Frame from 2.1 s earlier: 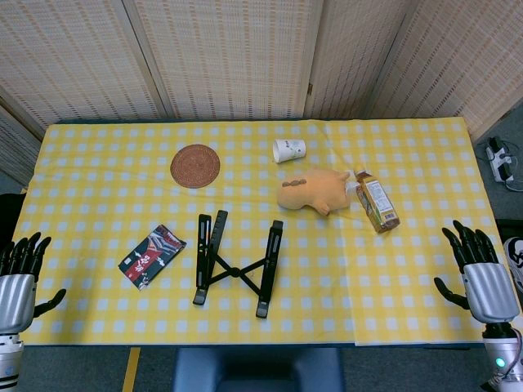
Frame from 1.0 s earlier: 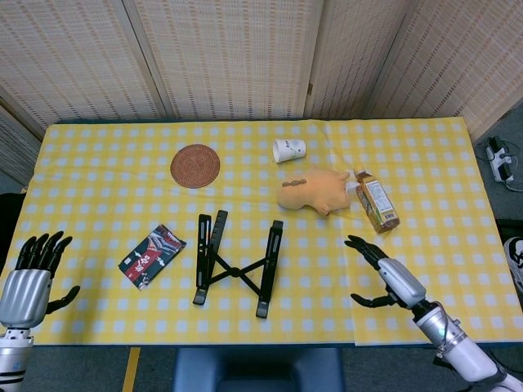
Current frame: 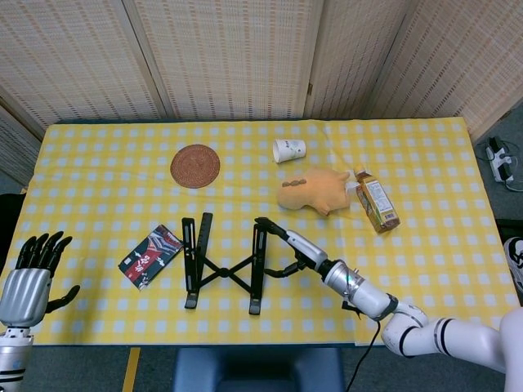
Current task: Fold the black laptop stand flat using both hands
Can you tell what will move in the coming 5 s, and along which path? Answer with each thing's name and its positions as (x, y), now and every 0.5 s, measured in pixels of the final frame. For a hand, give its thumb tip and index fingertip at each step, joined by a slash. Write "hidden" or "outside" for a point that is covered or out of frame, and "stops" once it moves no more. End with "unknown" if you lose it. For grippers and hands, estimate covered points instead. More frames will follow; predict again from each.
black folding laptop stand: (223, 265) (217, 268) (215, 272) (216, 274) (216, 274) (216, 274) stops
left robot hand: (78, 286)/(71, 238) (92, 280)/(84, 230) (128, 288)/(128, 242) (152, 302)/(157, 271) (170, 306)/(174, 283) (180, 301)/(181, 288) (180, 297)/(180, 290) stops
right robot hand: (265, 271)/(255, 225) (257, 283)/(237, 238) (268, 316)/(239, 268) (274, 335)/(242, 285) (277, 334)/(246, 284) (279, 328)/(249, 279) (280, 325)/(252, 276) (280, 321)/(254, 273) (273, 319)/(248, 273) (261, 320)/(237, 277) (260, 319)/(238, 281)

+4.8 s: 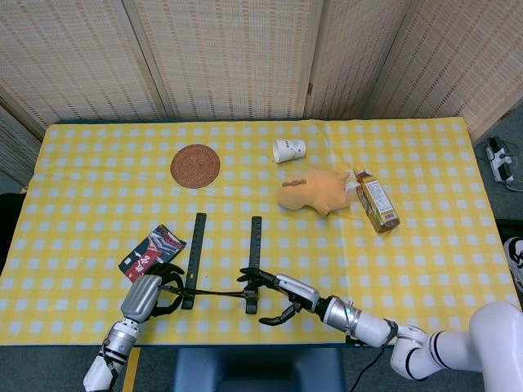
black folding laptop stand: (220, 272) (220, 273) (220, 274) (220, 274) (219, 273) (222, 267) (224, 264) (224, 265) (224, 265) (225, 265) (230, 265)
left robot hand: (181, 295)/(182, 288) (182, 295)/(183, 289) (182, 295)/(184, 289) (178, 298)/(183, 281) (162, 300)/(169, 265) (148, 293)/(154, 254) (157, 278)/(170, 244) (172, 263)/(192, 234) (175, 261)/(198, 229) (183, 259)/(205, 226) (195, 257)/(221, 221)
right robot hand: (259, 320)/(237, 279) (261, 318)/(240, 282) (265, 318)/(246, 281) (264, 317)/(248, 270) (253, 305)/(236, 251) (252, 269)/(247, 215) (271, 250)/(268, 198) (287, 266)/(276, 216) (293, 278)/(278, 228) (296, 278)/(281, 229) (299, 279)/(283, 232)

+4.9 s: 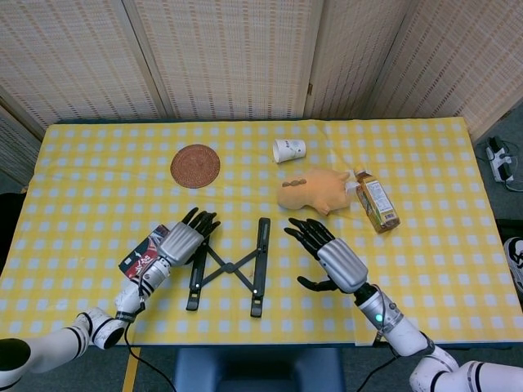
left robot hand: (195, 258)/(220, 222) (199, 253)/(224, 217) (203, 251)/(227, 215) (203, 250)/(226, 215) (203, 250)/(225, 214) (204, 251)/(224, 216) (209, 253)/(228, 222) (214, 258)/(233, 227) (198, 256)/(216, 217) (178, 252)/(193, 207) (163, 250)/(177, 203)
right robot hand: (298, 278)/(284, 229) (301, 281)/(278, 242) (290, 278)/(270, 257) (275, 282)/(259, 271) (268, 286)/(250, 277) (263, 287)/(245, 278) (256, 289)/(237, 280) (250, 289)/(231, 281) (248, 291)/(219, 280) (247, 289)/(217, 278) (245, 285)/(216, 271)

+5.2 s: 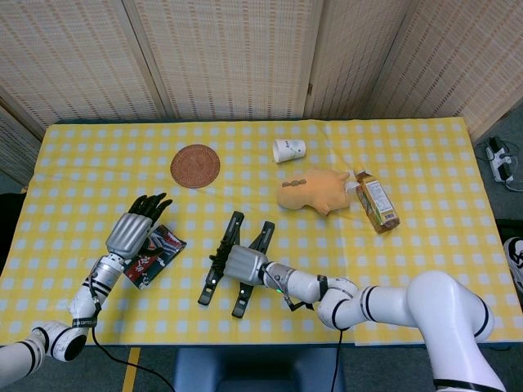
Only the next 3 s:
left robot hand: (159, 250)/(172, 201) (155, 249)/(163, 199) (154, 249)/(161, 200) (151, 250)/(161, 200) (144, 253)/(158, 196) (113, 242)/(110, 190) (69, 269)/(55, 217)
right robot hand: (244, 283)/(212, 268) (241, 284)/(204, 268) (237, 284)/(204, 268) (234, 283)/(205, 266) (231, 280)/(203, 259) (315, 255)/(279, 212) (398, 270)/(389, 212)

